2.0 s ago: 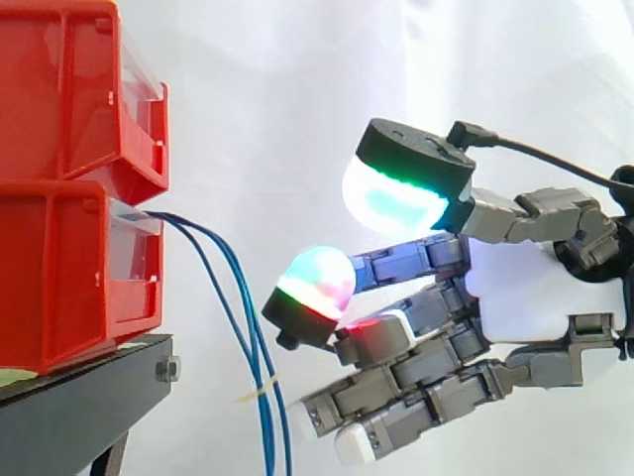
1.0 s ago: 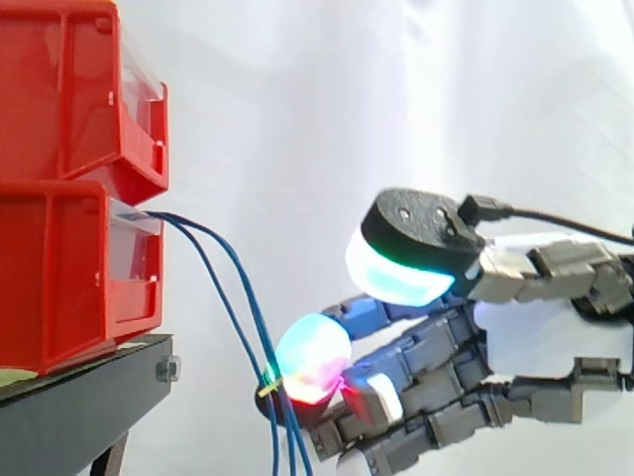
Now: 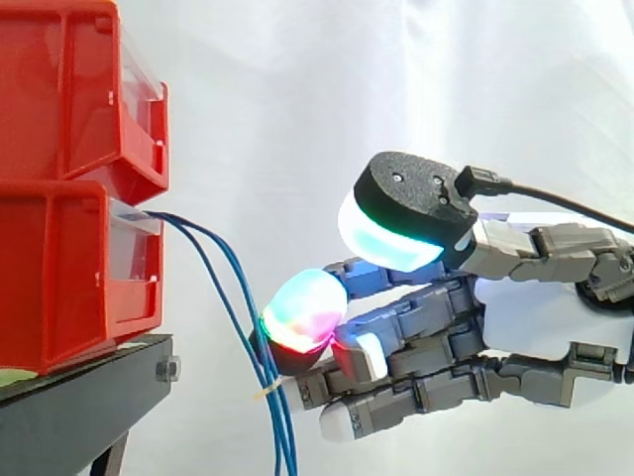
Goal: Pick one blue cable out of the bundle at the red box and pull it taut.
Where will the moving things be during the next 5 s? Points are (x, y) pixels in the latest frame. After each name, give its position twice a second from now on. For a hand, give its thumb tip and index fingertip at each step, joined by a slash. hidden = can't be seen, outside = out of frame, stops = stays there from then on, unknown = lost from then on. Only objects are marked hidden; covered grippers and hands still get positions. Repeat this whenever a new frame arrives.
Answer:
blue cable: (254, 313) (254, 313) (254, 313) (254, 313) (252, 313) (252, 313) (256, 312) (259, 311) (287, 286) (330, 271) (369, 251)
blue cable with yellow tie: (236, 323) (236, 323) (236, 323) (235, 323) (233, 323) (234, 323) (239, 322) (244, 321) (277, 296) (323, 278) (361, 256)
blue cable: (251, 313) (251, 313) (251, 313) (250, 313) (248, 313) (248, 314) (250, 314) (251, 314) (281, 291) (326, 275) (367, 256)
robot hand with glowing fingertips: (357, 228)/(293, 314) (343, 278)/(283, 353) (330, 329)/(273, 391) (314, 360)/(262, 416) (297, 379)/(250, 433) (281, 388)/(242, 435) (266, 383)/(241, 416) (263, 372)/(241, 403) (290, 316)/(270, 350) (340, 282)/(320, 319) (379, 258)/(359, 292)

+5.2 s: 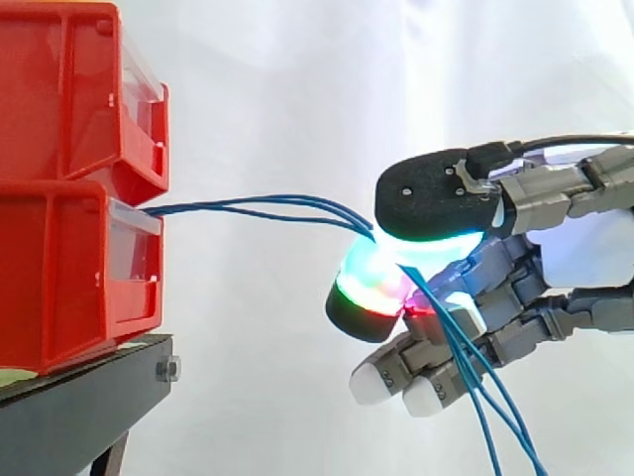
blue cable: (384, 238) (387, 236) (387, 224) (405, 218) (408, 217) (398, 203) (398, 196) (403, 196) (396, 205) stops
blue cable with yellow tie: (374, 242) (375, 239) (371, 238) (373, 246) (336, 256) (235, 308) (219, 321) (229, 322) stops
blue cable: (382, 243) (383, 240) (383, 231) (401, 225) (404, 226) (256, 298) (229, 314) (245, 313) stops
robot hand with glowing fingertips: (390, 242)/(371, 274) (397, 244)/(373, 269) (412, 263)/(378, 262) (424, 256)/(384, 252) (410, 212)/(385, 248) (397, 204)/(385, 240) (392, 189)/(382, 229) (391, 179)/(383, 225) (390, 174)/(382, 236) (392, 180)/(383, 236) (395, 199)/(384, 237)

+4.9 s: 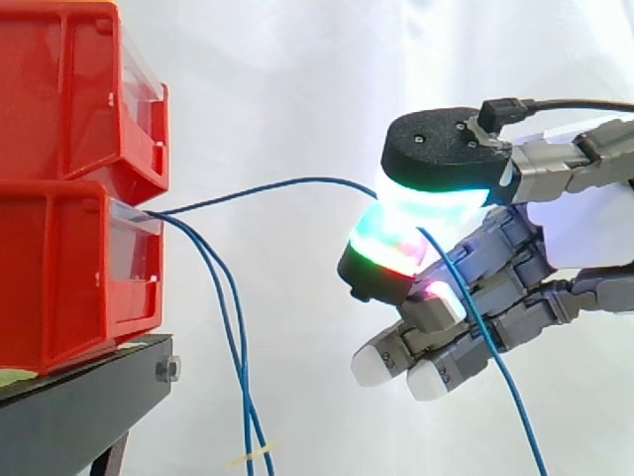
blue cable: (396, 208) (401, 211) (418, 198) (429, 178) (425, 156) stops
robot hand with glowing fingertips: (395, 199)/(383, 237) (394, 199)/(386, 236) (403, 178)/(395, 218) (405, 143)/(395, 194) (400, 120)/(391, 173) stops

